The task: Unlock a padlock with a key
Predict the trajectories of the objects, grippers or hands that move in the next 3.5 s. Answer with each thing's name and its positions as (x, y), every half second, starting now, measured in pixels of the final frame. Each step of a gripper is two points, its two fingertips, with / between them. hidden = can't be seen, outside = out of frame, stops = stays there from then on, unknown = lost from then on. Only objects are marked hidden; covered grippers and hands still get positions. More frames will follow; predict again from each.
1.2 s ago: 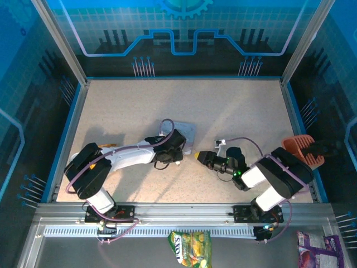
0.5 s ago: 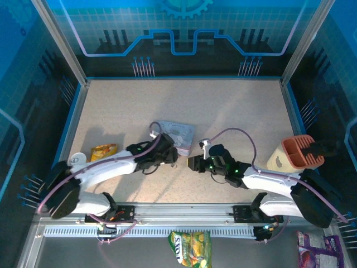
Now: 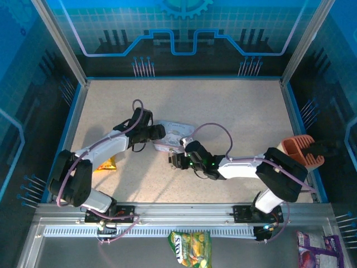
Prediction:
blue and pink tin box: (173, 137) (174, 136) (176, 134) (177, 132) (179, 129) stops
small black padlock with key: (171, 158) (172, 157) (177, 152) (184, 146) (190, 140) (199, 148) (202, 153) (203, 157)
robot's left gripper: (150, 132)/(162, 131) (153, 133)/(164, 131) (151, 133)/(163, 130) (159, 138)/(170, 135) (161, 135)/(172, 132) (153, 132)/(168, 131) (127, 124)/(147, 122) (113, 124)/(133, 125)
robot's right gripper: (175, 156)/(181, 155) (173, 155)/(179, 154) (177, 152)/(177, 152) (189, 146)/(189, 146) (196, 139)/(196, 139) (204, 144)/(204, 144) (206, 144)/(221, 146) (220, 135)/(239, 130)

